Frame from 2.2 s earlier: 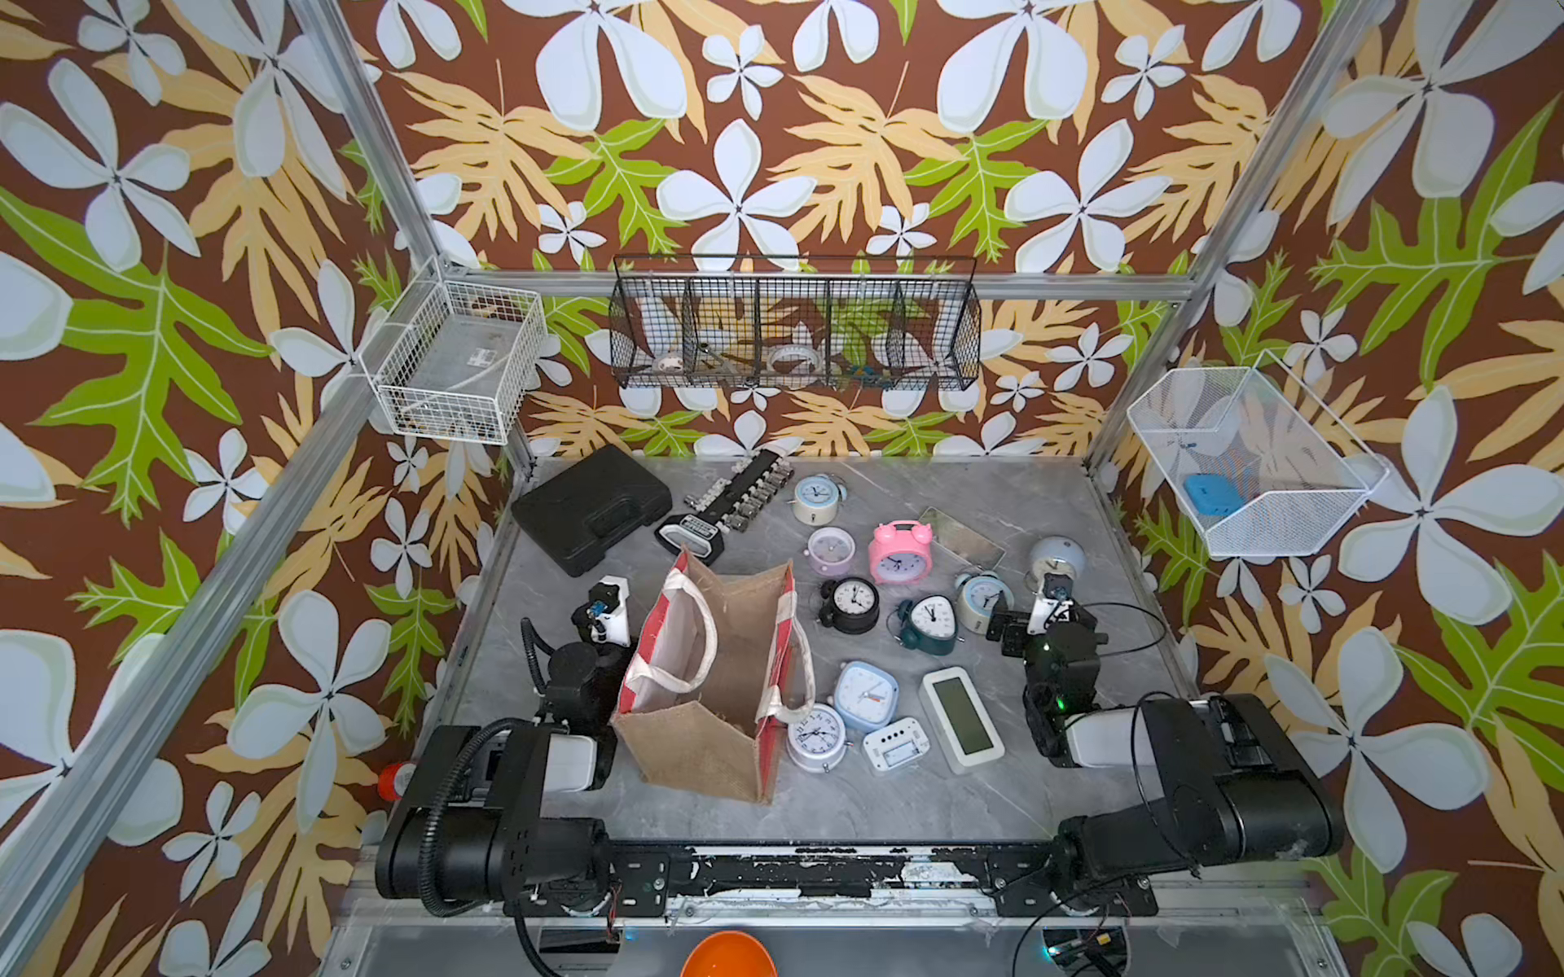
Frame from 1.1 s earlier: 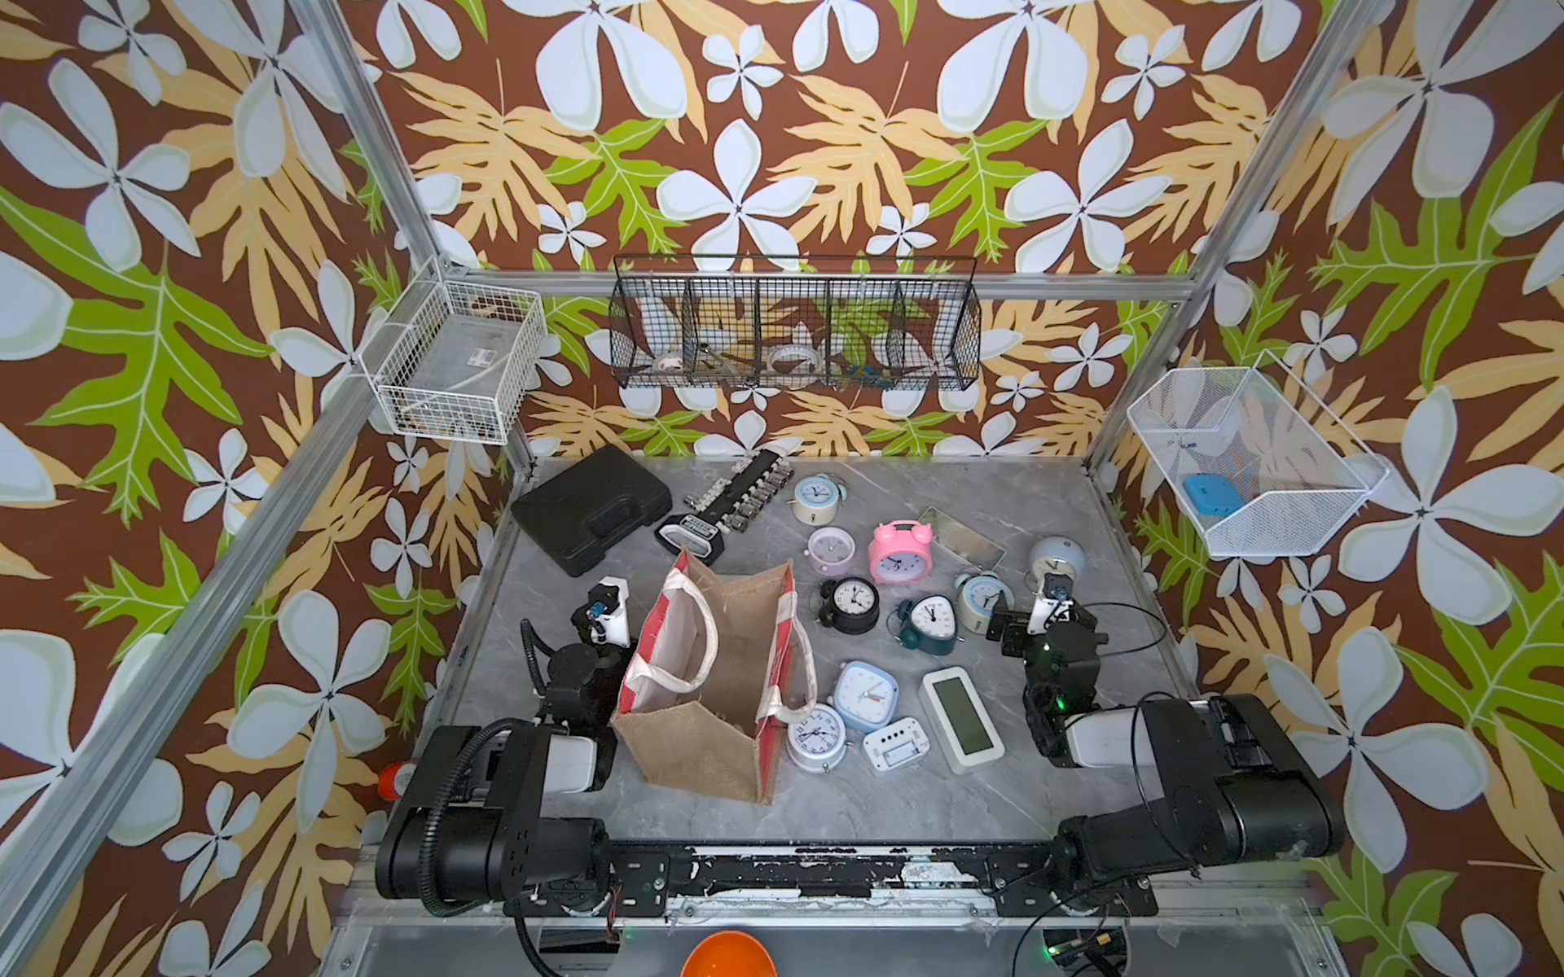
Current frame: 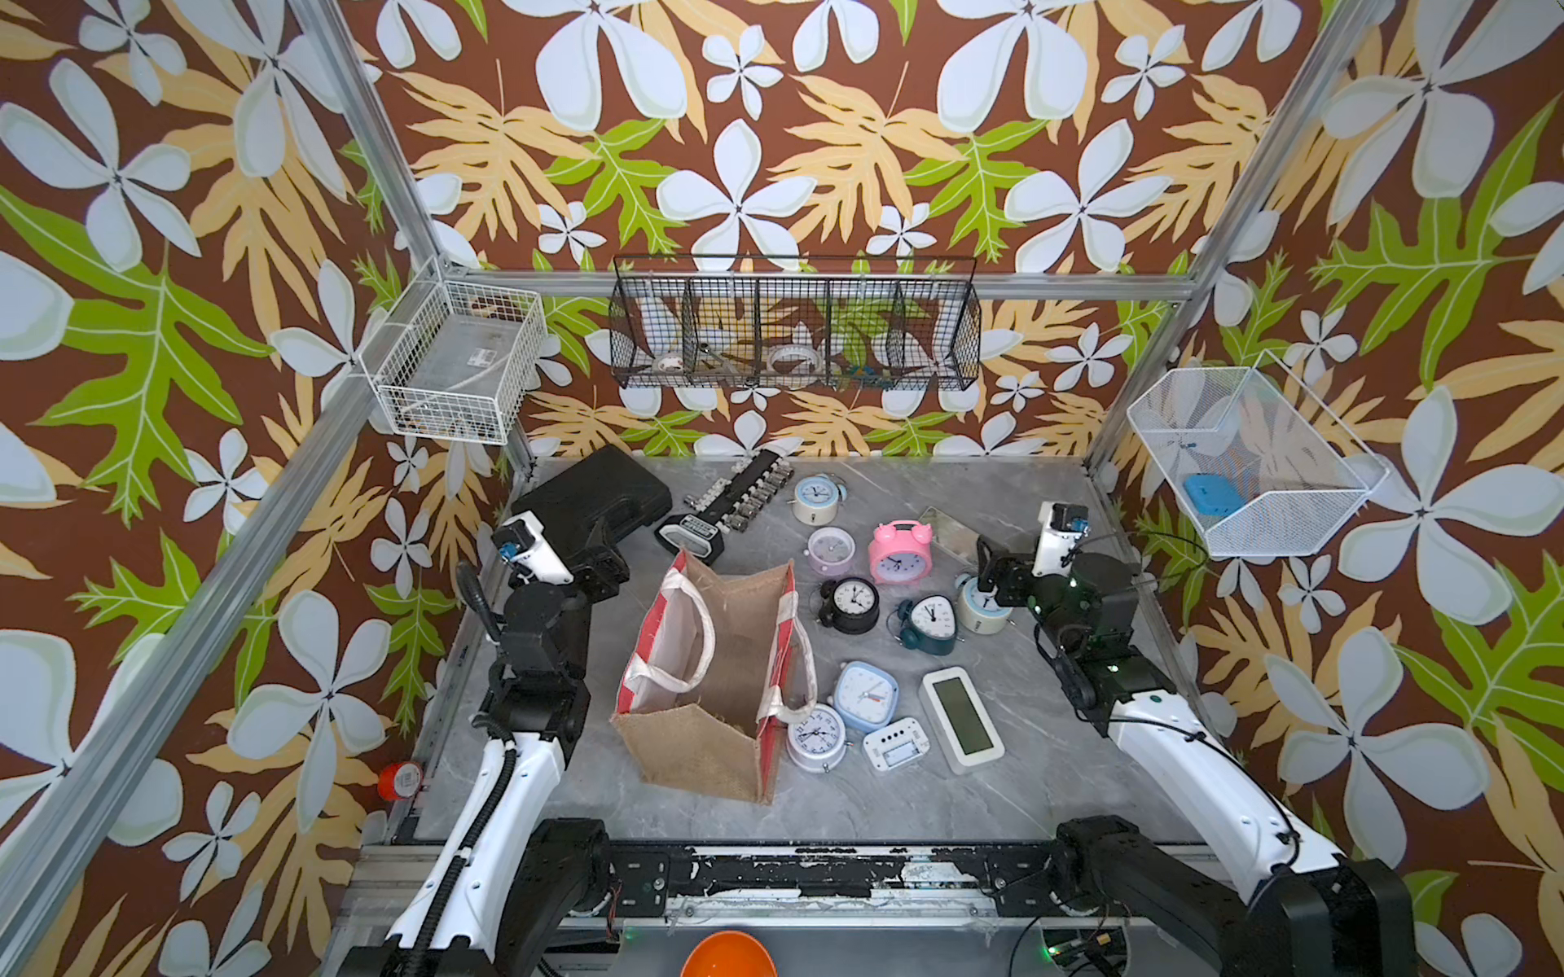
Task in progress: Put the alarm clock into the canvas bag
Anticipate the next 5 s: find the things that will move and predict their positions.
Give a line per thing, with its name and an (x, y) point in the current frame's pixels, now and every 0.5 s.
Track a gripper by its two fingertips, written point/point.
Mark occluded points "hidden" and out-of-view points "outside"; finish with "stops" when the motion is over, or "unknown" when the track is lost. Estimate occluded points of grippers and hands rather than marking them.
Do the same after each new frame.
canvas bag with red trim: (711, 677) (711, 677) (711, 677) (711, 677) (710, 677) (687, 681) (666, 682) (670, 676) (680, 668) (690, 656) (692, 656)
robot's left gripper: (550, 542)/(602, 522) (618, 522)/(664, 518) (708, 591)/(737, 597) (696, 620)/(727, 625) (692, 645)/(734, 655) (715, 644)/(716, 645) (672, 603)/(677, 604) (709, 597)/(713, 598) (715, 582)/(719, 583) (648, 528)/(652, 529) (561, 522)/(607, 523)
robot's right gripper: (980, 539)/(1033, 541) (879, 550)/(916, 546) (815, 578)/(855, 569) (806, 591)/(848, 582) (769, 621)/(813, 609) (749, 633)/(766, 628) (709, 600)/(711, 600) (756, 608)/(787, 603) (748, 646)/(764, 645) (785, 632)/(787, 632) (789, 634)/(791, 634)

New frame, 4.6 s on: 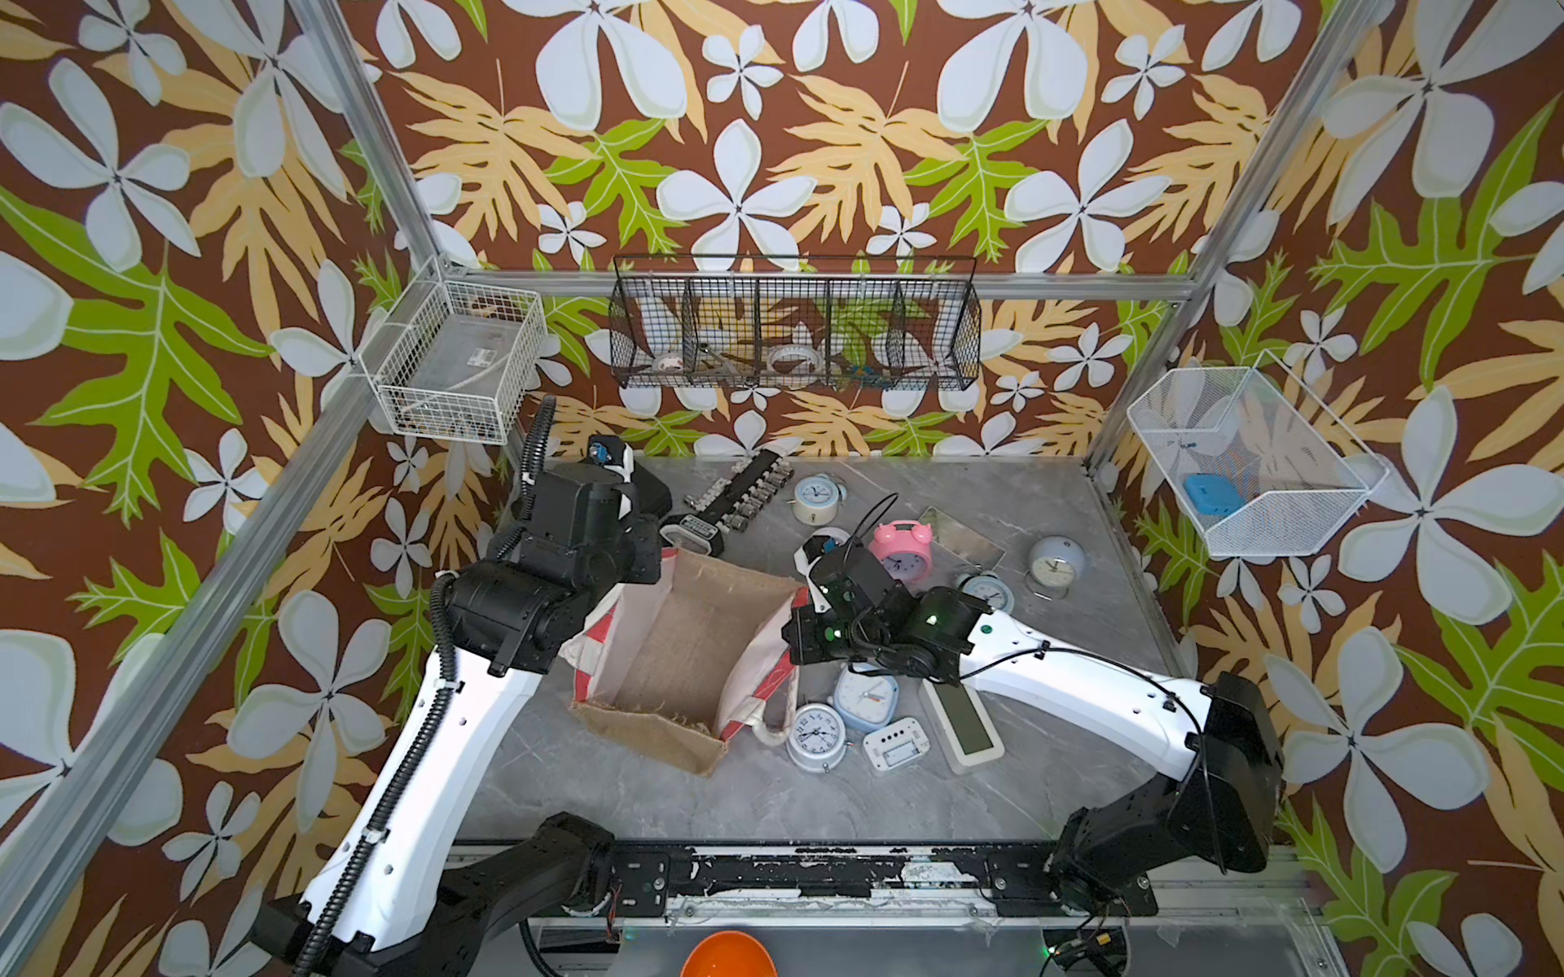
robot's left gripper: (635, 527)/(640, 527) (556, 520)/(604, 522) (615, 526)/(663, 533) (667, 566)/(680, 567) (655, 572)/(671, 573) (663, 551)/(691, 555) stops
robot's right gripper: (785, 633)/(787, 633) (789, 634)/(790, 634) (780, 617)/(781, 617) (776, 614)/(778, 613) (792, 607)/(808, 599) (828, 572)/(870, 554) (896, 563)/(932, 531) (906, 562)/(920, 513) (890, 561)/(894, 520) (892, 566)/(894, 541) (893, 561)/(895, 544)

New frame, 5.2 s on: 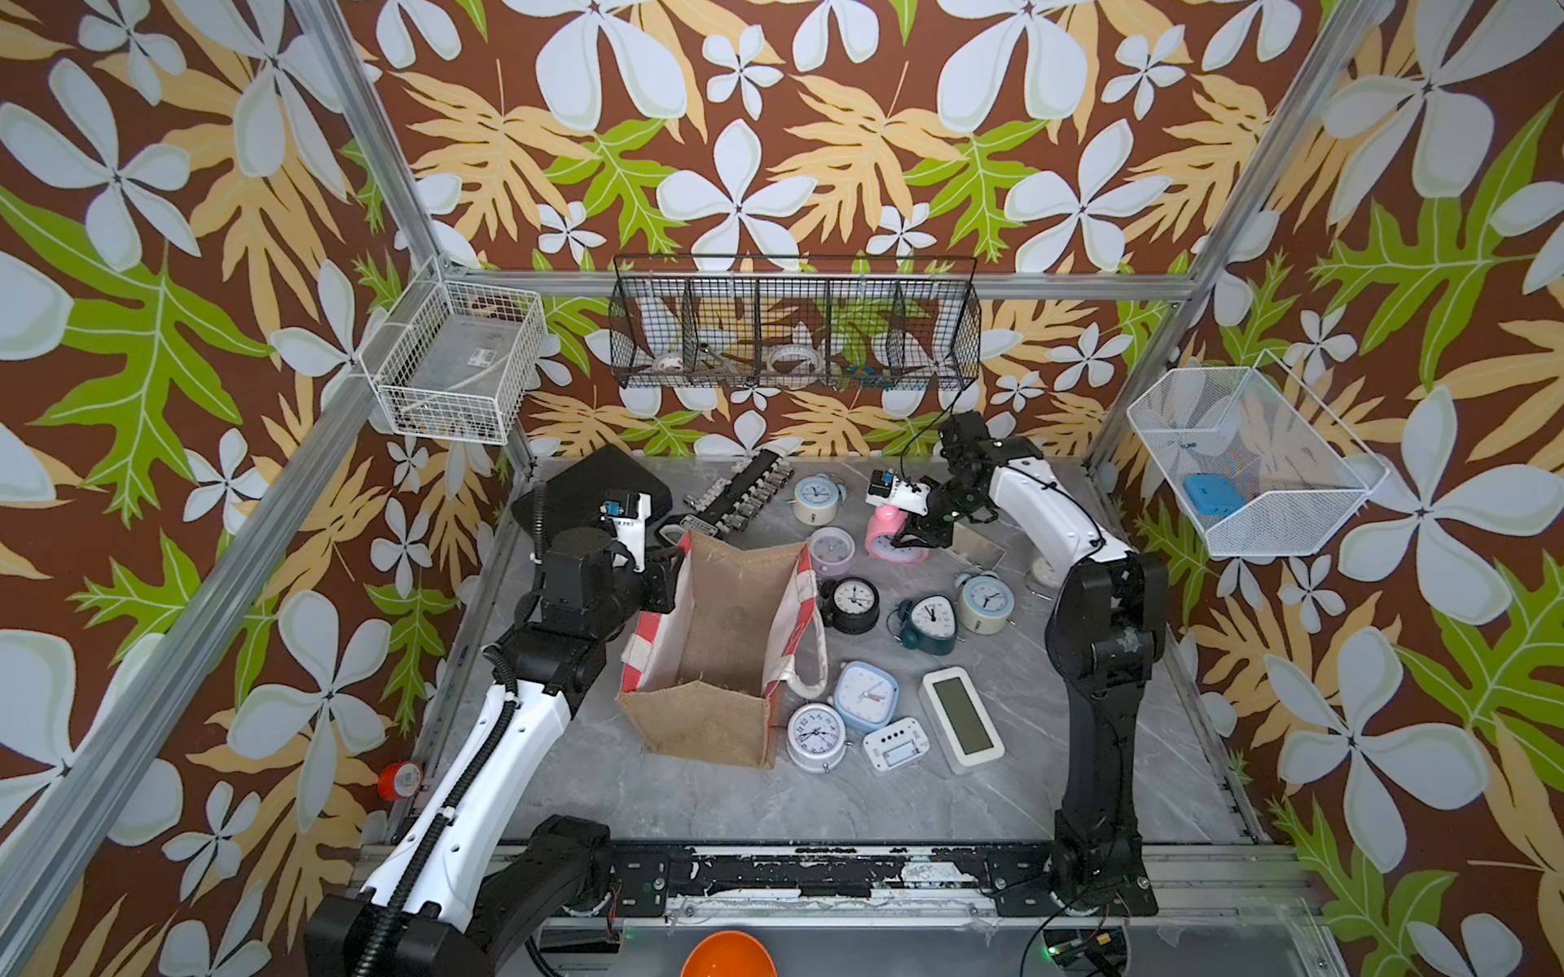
pink twin-bell alarm clock: (897, 535) (894, 496) (828, 501) (753, 552) (713, 601) (703, 629) hidden (696, 645) stops
robot's right gripper: (894, 544)/(896, 527) (894, 505)/(901, 486) (826, 514)/(839, 498) (742, 554)/(763, 547) (703, 593)/(726, 593) (686, 602)/(708, 605) (671, 608)/(691, 611) (675, 603)/(711, 606) (694, 586)/(731, 590) (721, 557)/(760, 552) (843, 559)/(881, 553)

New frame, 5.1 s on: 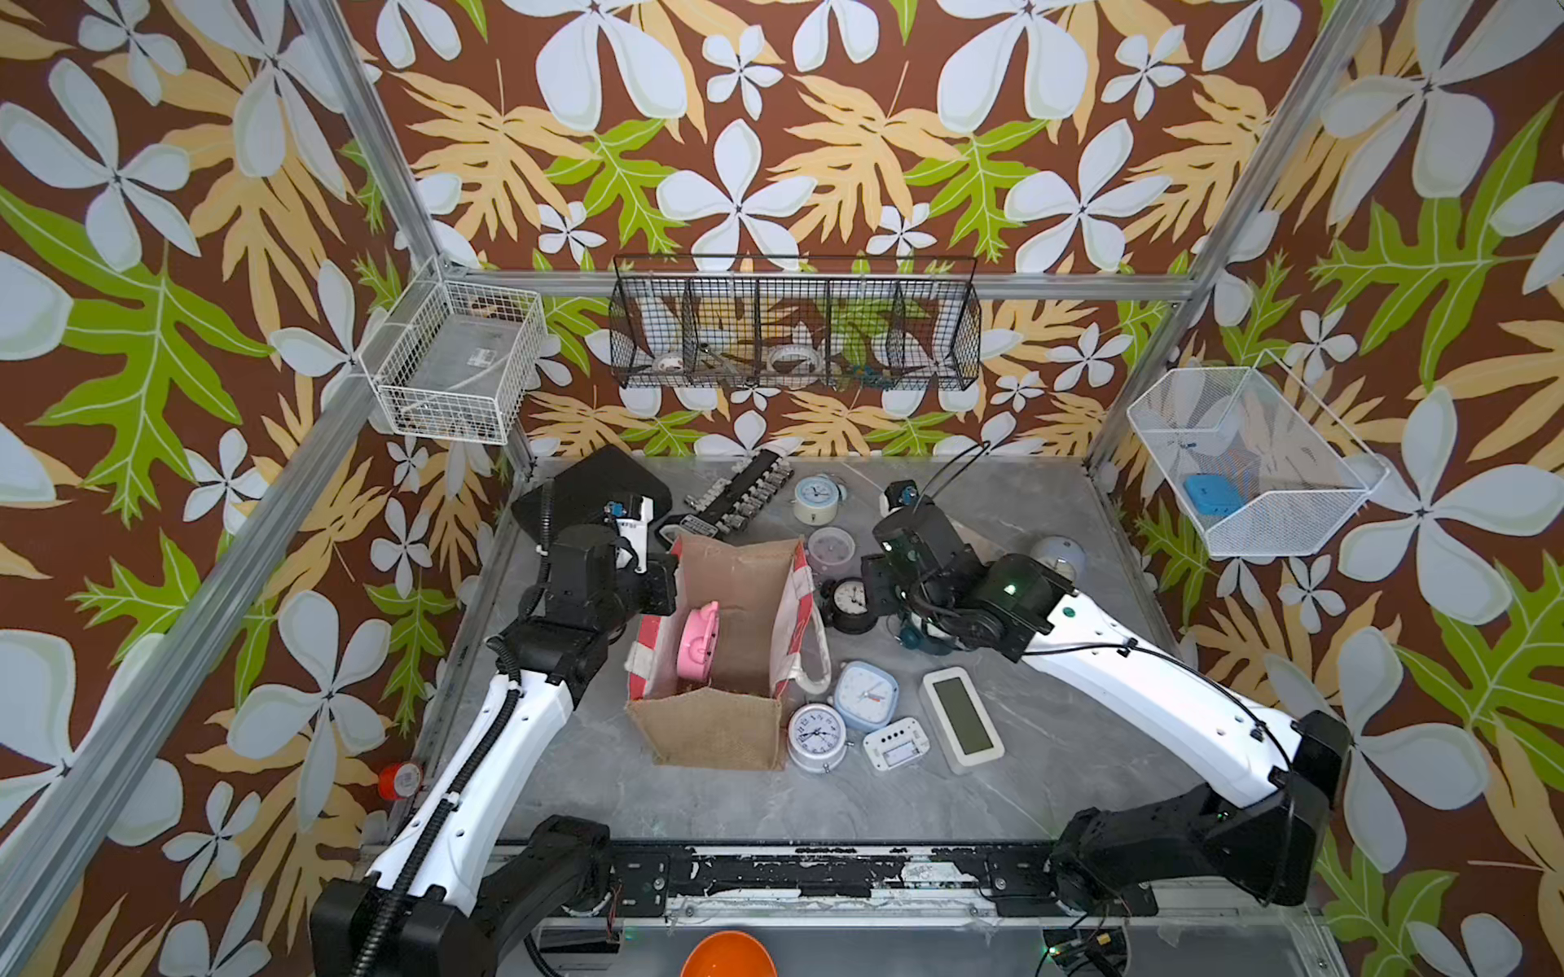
white digital clock with gray screen: (963, 718) (963, 718) (963, 718) (963, 718) (963, 718) (958, 709) (932, 664) (907, 620) (821, 586) (738, 606) (728, 637)
robot's right gripper: (863, 570)/(901, 564) (938, 650)/(978, 645) (926, 690)/(987, 685) (927, 712)/(983, 712) (930, 713)/(982, 714) (934, 714)/(978, 715) (934, 681)/(976, 684) (900, 615)/(940, 617) (792, 569)/(831, 566) (702, 594)/(742, 591) (707, 619)/(747, 620)

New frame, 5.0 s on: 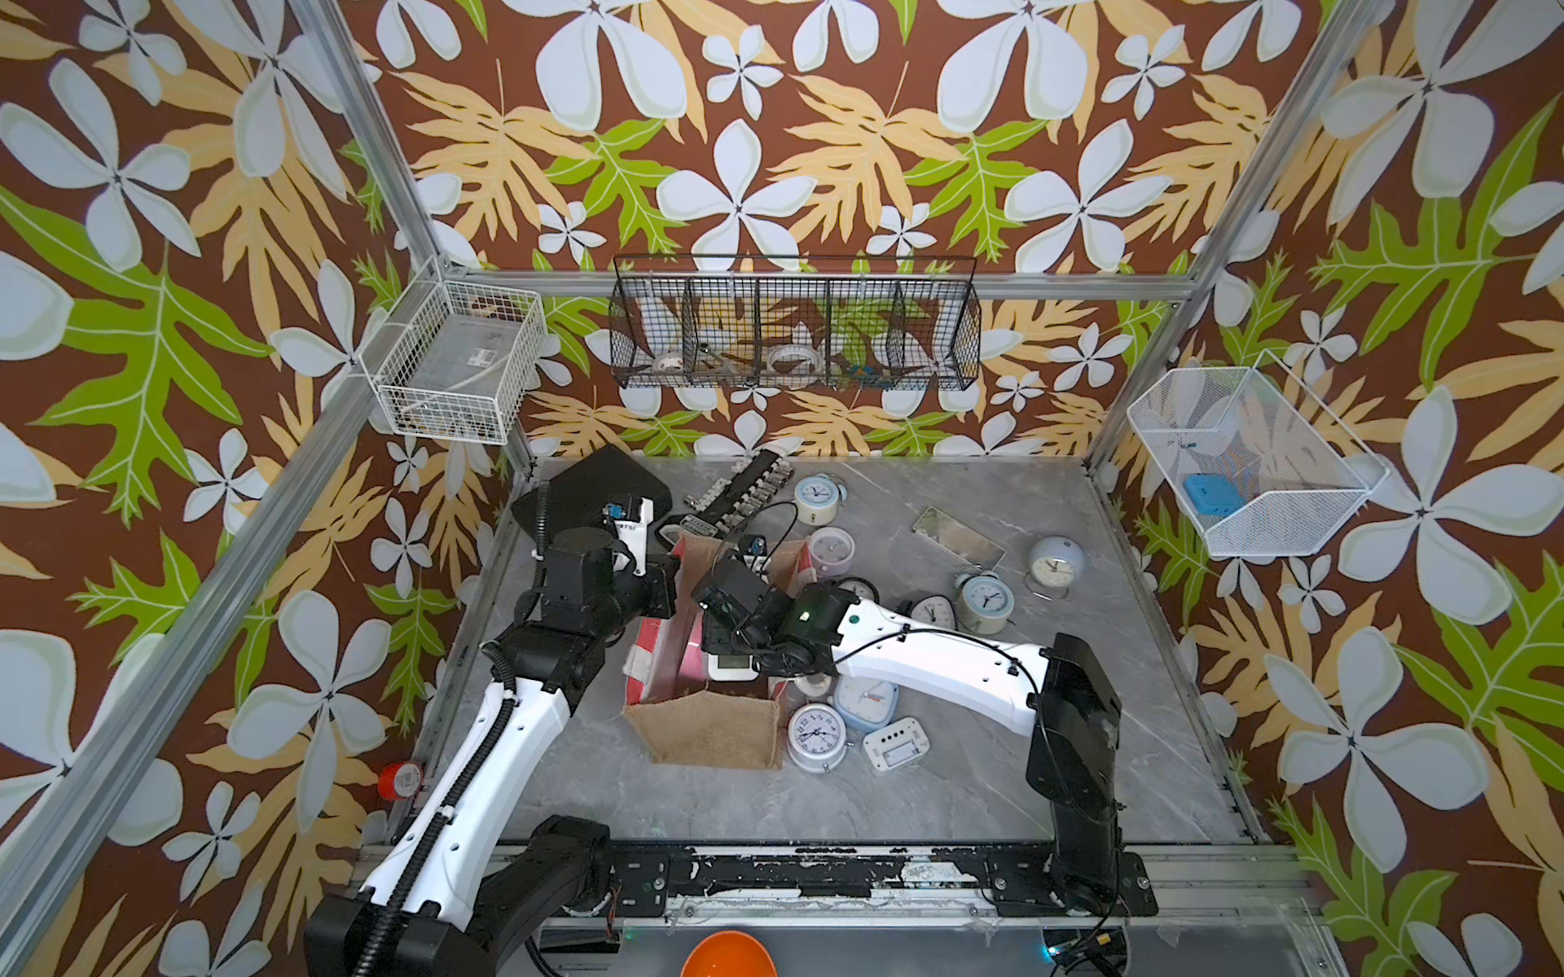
robot's right gripper: (707, 619)/(747, 620) (713, 625)/(753, 629) (699, 643)/(743, 648) (694, 633)/(752, 640) (695, 586)/(754, 595) (784, 549)/(843, 549) (838, 579)/(882, 548) (822, 572)/(834, 530) (792, 595)/(792, 554) (779, 606)/(778, 566) (769, 605)/(767, 570)

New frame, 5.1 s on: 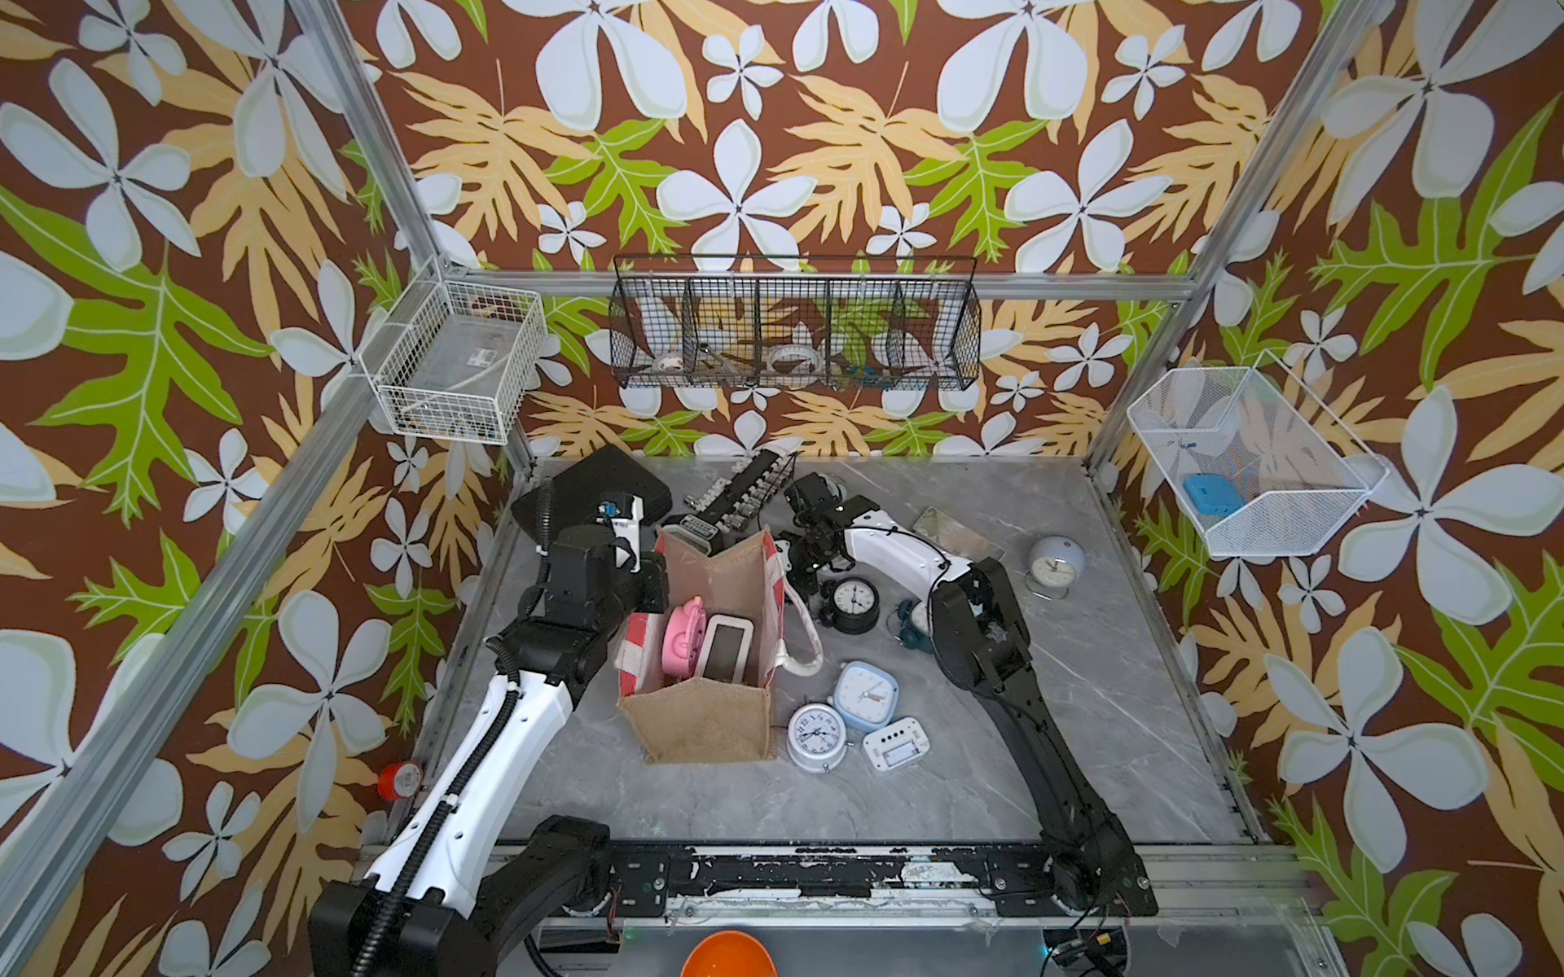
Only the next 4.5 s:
white digital clock with black face: hidden hidden (754, 532) (778, 481) (792, 462) (761, 501) (735, 545) (709, 590) (705, 607) hidden
robot's right gripper: (768, 604)/(766, 572) (772, 596)/(771, 572) (771, 562)/(773, 537) (801, 507)/(813, 482) (806, 503)/(831, 484) (740, 570)/(769, 563) (695, 620)/(725, 620) (686, 642)/(716, 644) (703, 647)/(733, 652) (693, 636)/(723, 640)

